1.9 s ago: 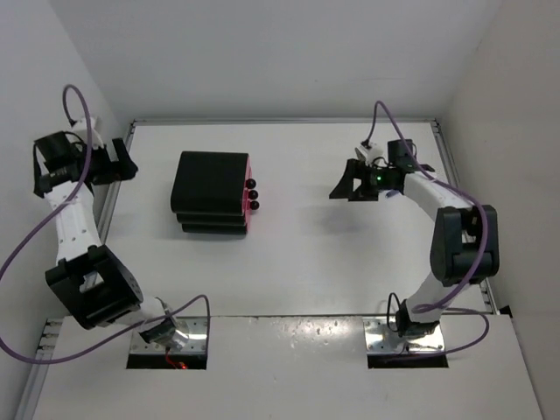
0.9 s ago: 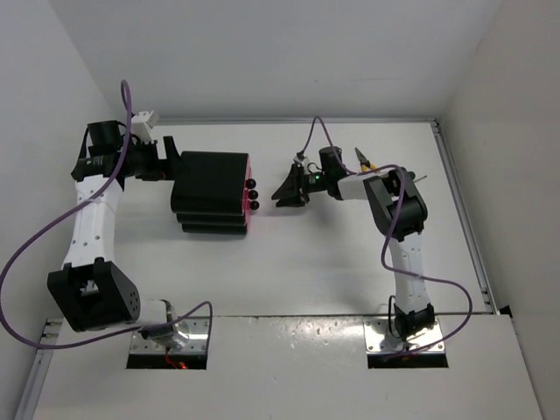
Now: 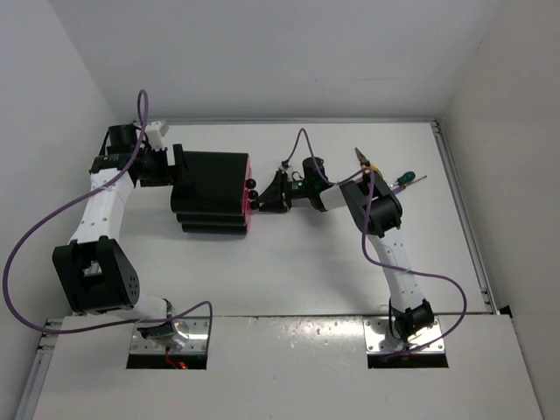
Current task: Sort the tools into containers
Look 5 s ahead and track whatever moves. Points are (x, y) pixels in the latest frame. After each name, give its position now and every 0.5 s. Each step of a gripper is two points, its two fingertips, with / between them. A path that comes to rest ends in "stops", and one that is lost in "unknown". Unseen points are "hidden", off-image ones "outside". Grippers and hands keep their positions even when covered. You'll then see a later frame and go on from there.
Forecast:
pink bottom drawer with black knob: (227, 207) (227, 207) (243, 207) (259, 207) (269, 208) stops
robot's right gripper: (257, 203)/(260, 209) (254, 206)/(255, 209) (268, 205)/(270, 208) (292, 207)/(294, 210) (298, 209)/(300, 212) (303, 207)/(307, 213) (340, 168)/(348, 170) (392, 179)/(402, 185) (399, 192)/(408, 199) (395, 188)/(404, 196) (389, 188)/(399, 197)

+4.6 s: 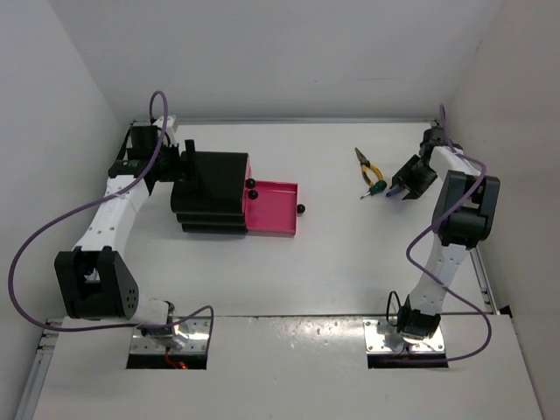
long blue-handled screwdriver: (405, 186) (405, 186) (405, 188) (402, 194) (378, 161) (318, 182) (289, 203) (284, 206) (279, 204) (275, 207) (275, 209)
robot's right gripper: (393, 189)/(403, 198) (389, 190)/(399, 198) (393, 194)/(398, 198) (398, 217)/(401, 219) (395, 180)/(397, 180) (315, 203)/(316, 202) (305, 214)/(307, 213) (295, 218)/(296, 217) (290, 212)/(291, 211) (285, 216)/(287, 215) (282, 210)/(289, 206)

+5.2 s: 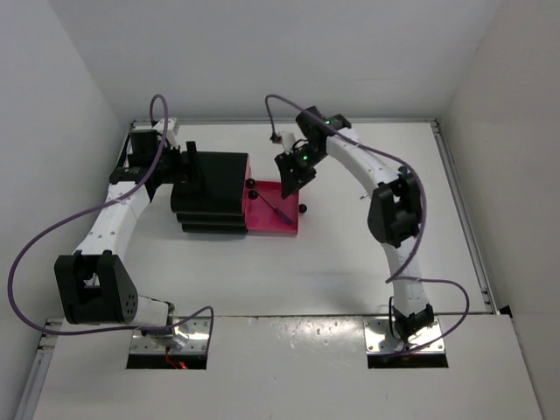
pink bottom drawer with black knob: (274, 208) (274, 208) (274, 208) (274, 208) (274, 208) (270, 208) (261, 208) (244, 207) (235, 207) (226, 207) (225, 207)
long blue-handled screwdriver: (276, 209) (276, 209) (276, 209) (276, 209) (276, 209) (272, 210) (264, 210) (248, 207) hidden hidden hidden
robot's right gripper: (285, 196)/(292, 192) (319, 207)/(323, 211) (316, 203)/(321, 209) (314, 209)/(318, 214) (307, 206)/(311, 213) (300, 209)/(303, 213) (290, 210)/(292, 214) (272, 207)/(275, 211) (254, 205)/(257, 209) (254, 205)/(258, 210) (269, 195)/(272, 202)

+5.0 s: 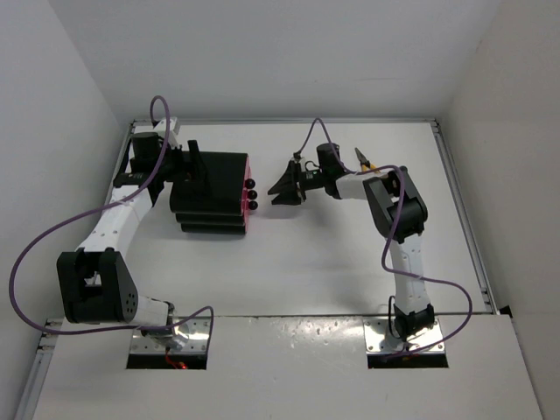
pink middle drawer with black knob: (225, 195) (225, 195) (225, 195) (225, 195) (226, 195) (243, 195) (258, 196) (265, 197) stops
robot's right gripper: (269, 195)/(272, 202) (260, 193)/(263, 202) (255, 189)/(259, 198) (251, 194)/(253, 200) (251, 194)/(253, 199) (271, 194)/(273, 199) (290, 195)/(291, 199) (291, 197)/(294, 208) (321, 180)/(324, 190) (361, 157)/(365, 156) (380, 168)/(387, 166)

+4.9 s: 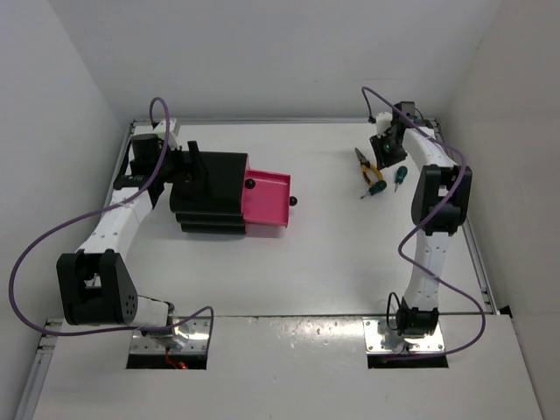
yellow-handled pliers: (367, 167) (367, 167) (360, 161) (328, 158) (298, 181) (287, 193) (279, 194) (271, 196) (269, 195) (267, 199) (270, 200)
robot's right gripper: (379, 168)/(386, 166) (377, 174)/(383, 172) (375, 171)/(376, 171) (340, 146)/(341, 145) (312, 182)/(312, 182) (301, 195)/(301, 195) (290, 193)/(290, 192) (284, 194)/(285, 194) (281, 195)/(281, 195) (275, 198)/(278, 196) (271, 192)/(276, 188)

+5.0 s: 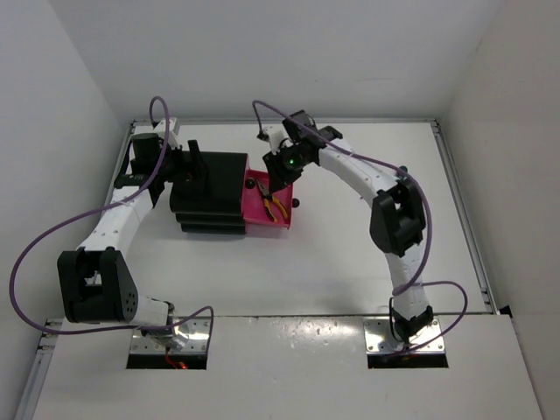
pink middle drawer with black knob: (268, 199) (268, 199) (268, 199) (268, 199) (268, 199) (268, 199) (256, 197) (239, 195) (224, 195) stops
yellow-handled pliers: (270, 200) (270, 200) (270, 200) (270, 200) (270, 200) (270, 200) (260, 199) (243, 197) hidden hidden hidden
robot's right gripper: (272, 189)/(277, 186) (304, 186)/(309, 188) (305, 203)/(309, 212) (302, 201)/(305, 209) (294, 202)/(297, 209) (294, 203)/(295, 207) (284, 199)/(286, 202) (266, 196)/(268, 200) (251, 196)/(253, 200) (259, 189)/(261, 196) (275, 167)/(276, 177)

